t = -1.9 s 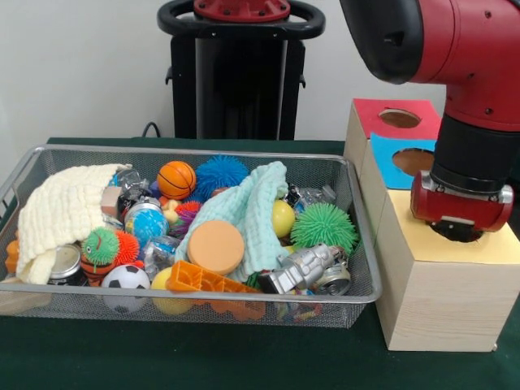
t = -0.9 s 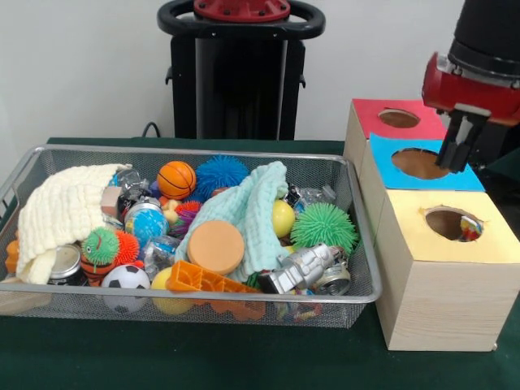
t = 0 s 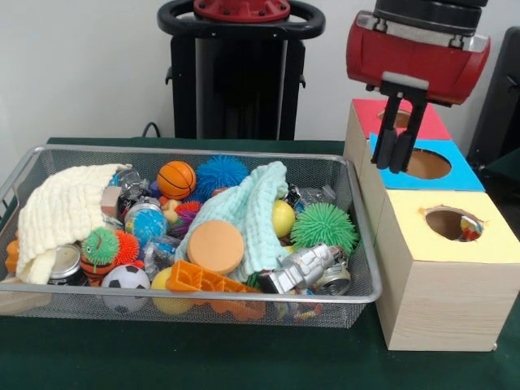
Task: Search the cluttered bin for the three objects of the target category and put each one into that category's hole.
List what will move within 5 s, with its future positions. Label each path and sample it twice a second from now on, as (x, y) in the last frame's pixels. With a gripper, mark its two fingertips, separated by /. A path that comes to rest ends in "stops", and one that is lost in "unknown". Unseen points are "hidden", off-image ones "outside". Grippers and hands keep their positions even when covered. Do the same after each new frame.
gripper: (383, 158)/(383, 158) (385, 206)/(385, 206) (385, 224)/(385, 224) (361, 226)/(361, 226) (320, 233)/(320, 233) (360, 254)/(360, 254) (413, 281)/(413, 281) (394, 283)/(394, 283) (341, 275)/(341, 275) (298, 266)/(298, 266) (301, 256)/(301, 256)

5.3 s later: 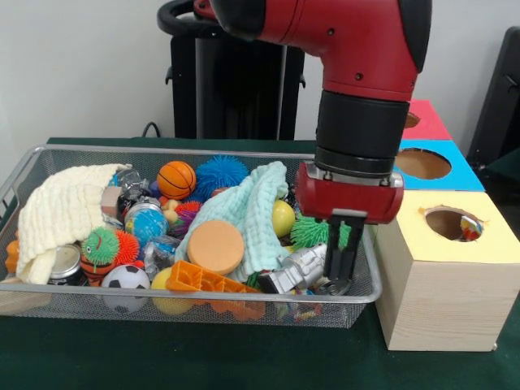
silver toy robot: (300, 269) (300, 269) (300, 269) (300, 269) (300, 269) (300, 269) (296, 270) (290, 272) (288, 276) (282, 271) (285, 268)
gripper: (330, 276)/(330, 276) (336, 291)/(336, 291) (331, 298)/(331, 298) (317, 306)/(317, 306) (271, 314)/(271, 314) (268, 283)/(268, 283) (295, 275)/(295, 275) (312, 286)/(312, 286) (310, 293)/(310, 293) (303, 294)/(303, 294) (272, 270)/(272, 270)

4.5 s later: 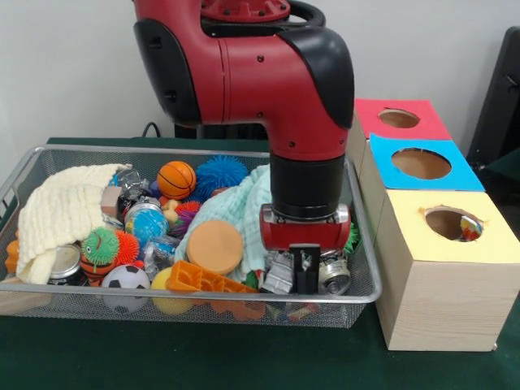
silver toy robot: (282, 271) (285, 268) (286, 267) (286, 267) (286, 267) (284, 269) (282, 272) (283, 274) (283, 275) (282, 277) (289, 283)
gripper: (302, 293)/(302, 293) (270, 268)/(270, 268) (249, 254)/(249, 254) (292, 281)/(292, 281) (305, 291)/(296, 291) (308, 289)/(275, 290) (295, 294)/(263, 294) (298, 300)/(266, 301) (298, 301)/(266, 301) (299, 303)/(266, 304) (309, 311)/(277, 313)

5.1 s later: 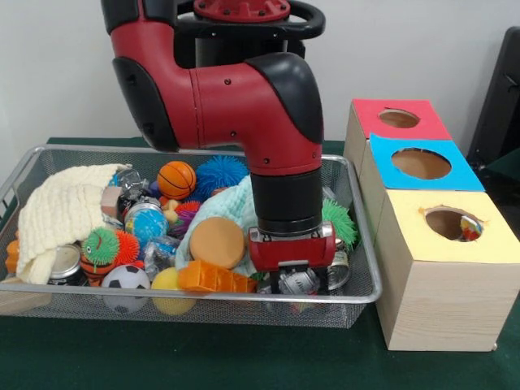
crumpled polka-dot wrapper: (297, 300) (303, 295) (311, 289) stops
silver toy robot: (291, 284) (297, 283) (307, 279) (320, 270) (320, 259) (314, 255) (333, 267) stops
large green spiky ball: (258, 275) (260, 275) (263, 275) (263, 275) (263, 275) (263, 275) (263, 275) (263, 275) (263, 275) (263, 275) (268, 278)
crushed silver can: (330, 268) (331, 263) hidden hidden hidden (331, 245) stops
green spiky ball: (324, 227) (324, 225) hidden (320, 217) (320, 214) hidden (322, 216) stops
gripper: (313, 312)/(281, 315) (322, 313)/(290, 317) (340, 307)/(310, 311) (341, 299)/(341, 299) (337, 291)/(337, 291) (320, 284)/(320, 284) (288, 268)/(284, 268) (295, 262)/(264, 261) (295, 261)/(264, 261) (292, 272)/(260, 273) (308, 278)/(278, 281)

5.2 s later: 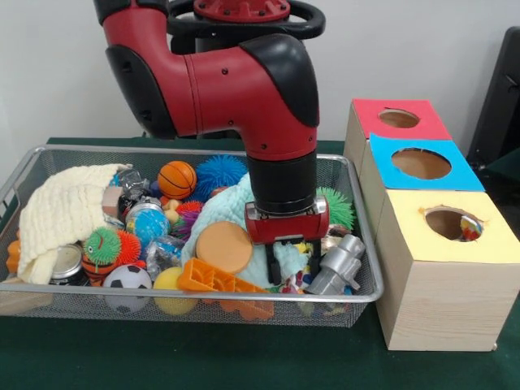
mint green cloth: (249, 227) (249, 227) (255, 227) (257, 223) (258, 217) (263, 188) (239, 146) (210, 135) (231, 175) (266, 234) (274, 251)
crumpled polka-dot wrapper: (311, 286) (312, 286) (318, 289) (318, 273) (316, 246) (314, 189) (282, 130) (253, 110) (284, 140) (343, 258) (344, 353)
silver toy robot: (336, 268) (336, 268) (336, 268) (341, 259) (348, 244) (350, 251) (316, 284) (312, 288) stops
toy hamburger: (224, 248) (226, 248) (242, 252) (244, 252) (245, 250) (271, 273) (276, 269) (282, 264) (281, 264) hidden hidden
large green spiky ball: (271, 280) (272, 281) (282, 283) (286, 276) (291, 266) (301, 246) (256, 214) (216, 199) (252, 235) hidden hidden
crushed silver can: (334, 245) (334, 245) (335, 245) (337, 239) (339, 228) (343, 224) (336, 234) (330, 254) (330, 260) stops
gripper: (309, 278)/(279, 282) (310, 279)/(280, 284) (309, 282)/(309, 282) (308, 282)/(308, 282) (308, 231)/(308, 231) (303, 160)/(303, 160) (256, 104)/(256, 104) (210, 73)/(210, 73) (257, 122)/(257, 122) (339, 154)/(302, 158) (339, 155)/(302, 159)

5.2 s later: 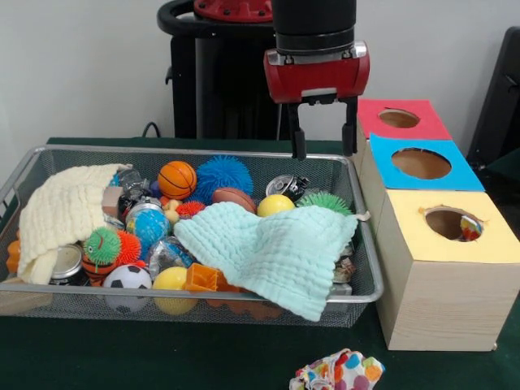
gripper: (339, 155)/(303, 159) (369, 160)/(331, 164) (476, 190)/(433, 196) (484, 232)/(436, 237) (451, 197)/(404, 200) (452, 223)/(405, 225) (459, 185)/(411, 187) (451, 160)/(400, 159) (396, 200)/(348, 200) (377, 259)/(332, 260) (395, 302)/(351, 304)

